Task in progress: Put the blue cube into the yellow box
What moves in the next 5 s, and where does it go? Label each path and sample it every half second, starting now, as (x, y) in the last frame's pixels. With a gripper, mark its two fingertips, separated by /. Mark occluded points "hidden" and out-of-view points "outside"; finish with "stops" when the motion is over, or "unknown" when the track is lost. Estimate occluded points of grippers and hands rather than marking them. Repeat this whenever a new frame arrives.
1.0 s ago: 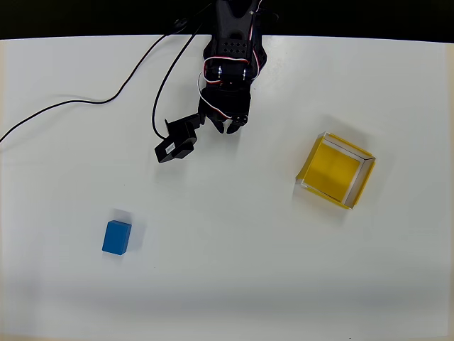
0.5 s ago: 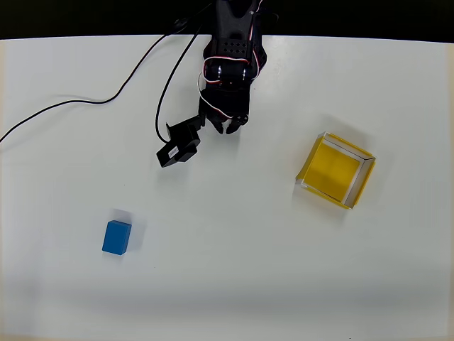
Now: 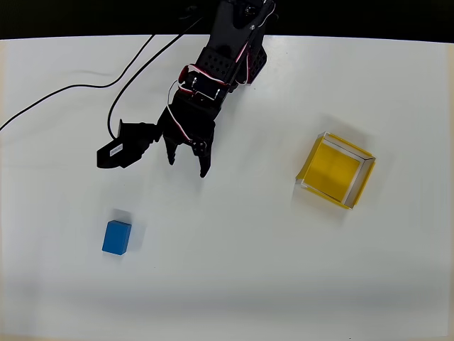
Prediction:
blue cube: (117, 237) (117, 237) (117, 237) (117, 237) (117, 237) (117, 237) (117, 237) (184, 240) (283, 229) (348, 194) (351, 178)
gripper: (170, 167)/(195, 179) (94, 191)/(126, 218) (78, 222)/(113, 252) (86, 233)/(121, 260) (98, 235)/(131, 260) (99, 239)/(118, 252) (107, 238)/(123, 247) (174, 257)/(194, 262) (284, 246)/(306, 240) (355, 209)/(374, 196) (346, 194)/(364, 183)

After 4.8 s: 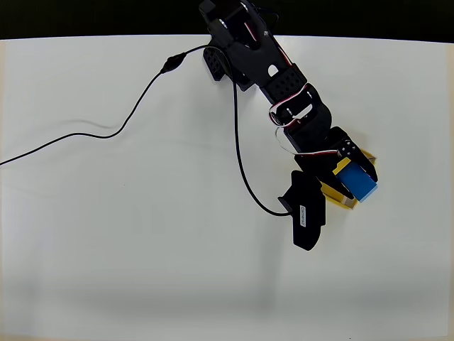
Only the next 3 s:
blue cube: (357, 181) (343, 174) stops
gripper: (355, 198)/(373, 186) (338, 188)/(355, 179) (334, 184)/(361, 171) (324, 216)/(345, 206) (234, 207)/(236, 207) (215, 173)/(215, 173) (221, 133)/(221, 133)

